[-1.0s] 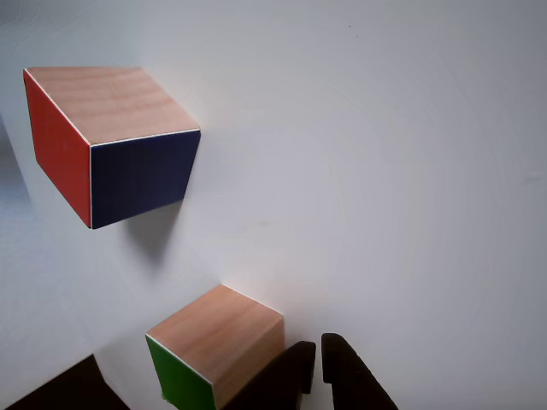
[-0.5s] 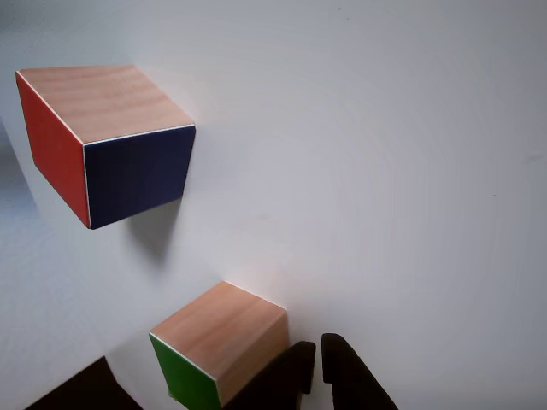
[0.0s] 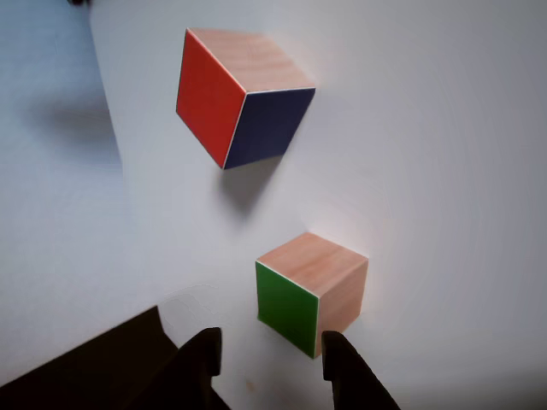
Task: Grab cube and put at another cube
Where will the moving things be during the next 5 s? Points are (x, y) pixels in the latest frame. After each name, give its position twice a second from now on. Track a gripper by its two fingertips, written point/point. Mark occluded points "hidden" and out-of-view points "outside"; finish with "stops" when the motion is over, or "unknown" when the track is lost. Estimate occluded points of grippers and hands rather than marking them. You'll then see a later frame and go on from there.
wooden cube with green face: (312, 290) (280, 246) (203, 252) (207, 283) (221, 318) (234, 354) (234, 354) (234, 354) (234, 354) (234, 354) (181, 331)
black robot gripper: (215, 329)/(329, 332) (99, 340)/(330, 330) (56, 350)/(330, 329) (79, 347)/(330, 329) (108, 342)/(330, 329) (137, 337)/(331, 329) (137, 337)/(331, 329) (137, 337)/(331, 329) (137, 337)/(331, 329) (137, 337)/(331, 329) (52, 352)/(330, 329)

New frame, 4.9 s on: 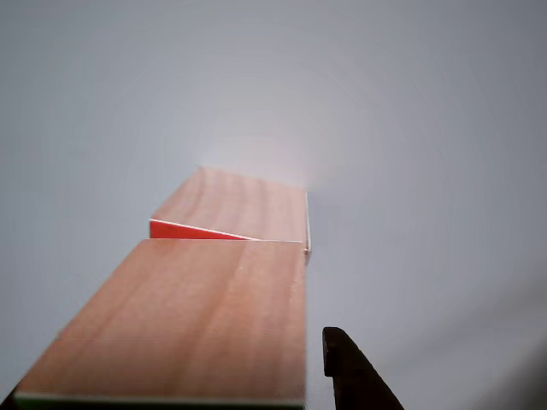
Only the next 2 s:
wooden cube with green face: (182, 357) (172, 160) hidden hidden hidden
black robot gripper: (56, 351)/(330, 329) (23, 361)/(331, 328) (78, 359)/(330, 330) (177, 352)/(329, 332) (276, 346)/(328, 335)

